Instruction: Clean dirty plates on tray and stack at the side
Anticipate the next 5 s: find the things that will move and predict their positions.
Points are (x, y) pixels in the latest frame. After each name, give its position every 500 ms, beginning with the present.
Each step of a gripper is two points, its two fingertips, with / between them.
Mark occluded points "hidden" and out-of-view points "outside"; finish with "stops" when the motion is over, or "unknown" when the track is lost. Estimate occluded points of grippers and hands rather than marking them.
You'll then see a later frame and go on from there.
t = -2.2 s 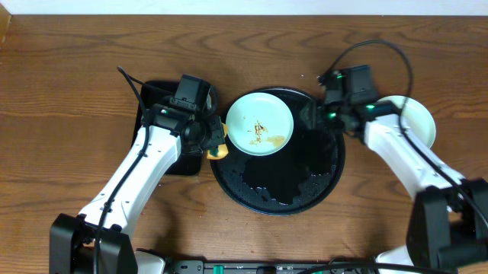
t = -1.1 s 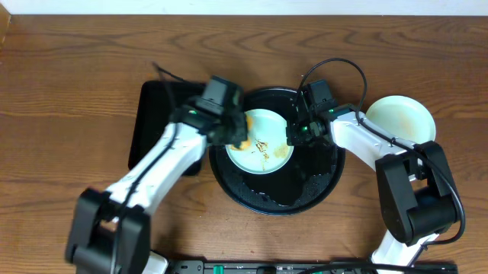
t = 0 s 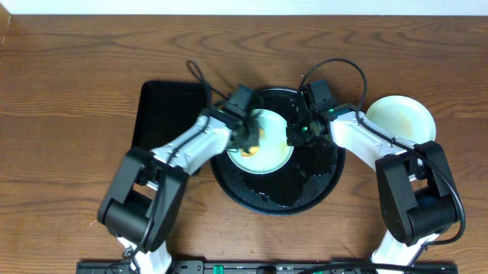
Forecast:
pale green plate: (260, 142) (260, 142) (260, 142) (259, 142) (275, 135) (289, 125) (300, 114) (316, 99) (332, 97) (376, 100) (411, 122)
yellow and green sponge: (252, 142) (269, 154) (244, 139) (231, 128) (202, 127) (190, 128) (185, 129) (185, 129) (182, 125) (178, 123) (179, 128)
robot's left gripper: (259, 133)/(261, 133) (274, 146)/(275, 146) (254, 132)/(255, 132) (238, 122)/(239, 122) (208, 114)/(210, 114) (186, 114)/(189, 113) (185, 114)/(189, 113) (185, 114)/(189, 113) (185, 114)/(187, 113) (181, 106)/(182, 106) (184, 116)/(186, 116)
robot's right gripper: (291, 138)/(291, 138) (291, 138)/(291, 138) (291, 139)/(291, 139) (290, 140)/(290, 140) (306, 135)/(306, 135) (332, 107)/(332, 107) (329, 94)/(329, 94) (343, 83)/(343, 83) (348, 88)/(348, 88) (410, 95)/(410, 95) (458, 118)/(458, 118)

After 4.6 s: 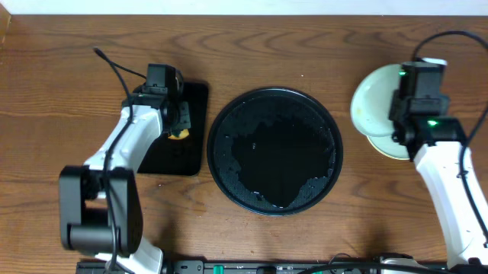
pale green plate: (387, 100) (417, 128) (455, 158) (462, 165) (465, 169) (464, 169) (460, 166) (454, 158) (447, 150) (419, 135) (399, 125)
robot's left gripper: (182, 110)/(184, 110) (182, 116)/(188, 116) (179, 118)/(191, 117) stops
robot's right gripper: (424, 100)/(424, 100) (454, 119)/(460, 122) (427, 120)/(436, 124) (428, 142)/(437, 147) (447, 155)/(457, 163) (432, 163)/(444, 173) (423, 173)/(427, 175) (425, 173)/(425, 173) (424, 135)/(424, 135) (388, 105)/(388, 105) (368, 113)/(375, 113)

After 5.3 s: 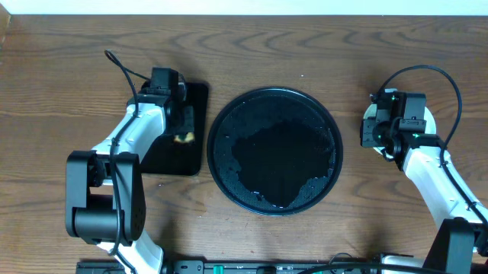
yellow and green sponge: (184, 128) (168, 127) (181, 131) (179, 133) (171, 133) stops
robot's left gripper: (189, 116)/(190, 116) (172, 114)/(173, 113) (180, 120)/(181, 120) (173, 124)/(175, 123) (169, 121)/(170, 121) (173, 118)/(183, 116) (168, 108)/(186, 107) (165, 145)/(193, 140) (155, 139)/(186, 137) (141, 148)/(176, 150) (140, 148)/(176, 150)
robot's right gripper: (367, 126)/(372, 125) (367, 127)/(372, 127) (368, 128)/(371, 128) (368, 129)/(371, 129) (368, 129)/(371, 129) (367, 129)/(371, 129) (358, 129)/(372, 129) (361, 114)/(398, 115) (365, 130)/(403, 132) (374, 149)/(418, 150) (371, 162)/(414, 163)

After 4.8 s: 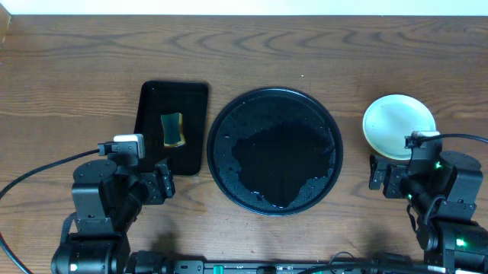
robot's left gripper: (140, 148)/(176, 150) (140, 148)/(176, 150) (140, 148)/(176, 151) (141, 149)/(176, 151) (141, 149)/(177, 151) (141, 149)/(177, 151) (141, 149)/(177, 151) (141, 149)/(177, 151) (144, 161)/(179, 164) (147, 152)/(181, 156) (142, 149)/(176, 152)
robot's right gripper: (372, 157)/(415, 158) (371, 163)/(413, 164) (367, 153)/(414, 148) (355, 153)/(401, 144) (350, 158)/(393, 151) stops

